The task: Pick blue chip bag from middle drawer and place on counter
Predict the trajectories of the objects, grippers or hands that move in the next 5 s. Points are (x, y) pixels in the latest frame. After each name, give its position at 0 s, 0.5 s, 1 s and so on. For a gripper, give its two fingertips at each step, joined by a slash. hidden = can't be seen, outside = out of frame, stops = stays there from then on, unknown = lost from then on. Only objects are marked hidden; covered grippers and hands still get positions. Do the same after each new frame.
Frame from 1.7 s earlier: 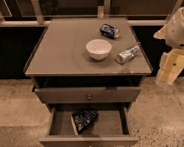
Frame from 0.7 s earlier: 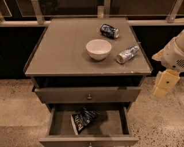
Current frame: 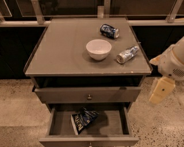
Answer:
robot gripper: (150, 62)/(150, 105) (132, 87)/(131, 128) (125, 99)/(122, 140) (125, 106)/(118, 145) (122, 116)/(115, 146) (121, 118)/(114, 146) (118, 118)/(110, 146) (115, 116)/(105, 146) (113, 115)/(101, 146) (110, 114)/(99, 145) (106, 111)/(95, 140)

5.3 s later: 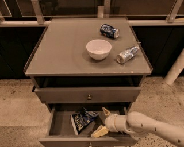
blue chip bag: (83, 120) (83, 120) (83, 120) (83, 120) (83, 120) (81, 120) (79, 120) (79, 121) (79, 122) (80, 121) (81, 124)
robot gripper: (102, 108)/(92, 136) (100, 104)/(89, 131) (97, 103)/(87, 129) (97, 106)/(86, 132) (96, 108)/(85, 134) (92, 113)/(85, 129) (90, 117)/(87, 122) (88, 118)/(87, 121) (88, 119)/(87, 121) (88, 120)/(87, 123) (88, 120)/(87, 123)

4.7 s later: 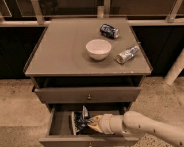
blue chip bag: (80, 121) (81, 126) (78, 127) (73, 123) (71, 120) (70, 119) (67, 109) (62, 96) (57, 82) (55, 70) (57, 61)
robot gripper: (88, 120)/(87, 124) (88, 119)/(87, 123) (84, 117)/(83, 121) (78, 112)/(78, 116) (77, 108)/(77, 112) (77, 106)/(78, 111) (73, 98)/(75, 102) (68, 84)/(69, 90) (61, 69)/(62, 75) (58, 54)/(59, 61) (59, 44)/(60, 51)

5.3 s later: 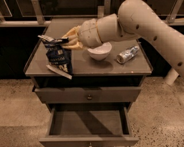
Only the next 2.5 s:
blue chip bag: (58, 56) (61, 53) (64, 51) (64, 50) (65, 54) (66, 57)
robot gripper: (60, 39)/(61, 46) (64, 38)/(64, 44) (67, 36)/(67, 42) (67, 36)/(66, 42) (66, 33)/(66, 46) (66, 30)/(66, 51)

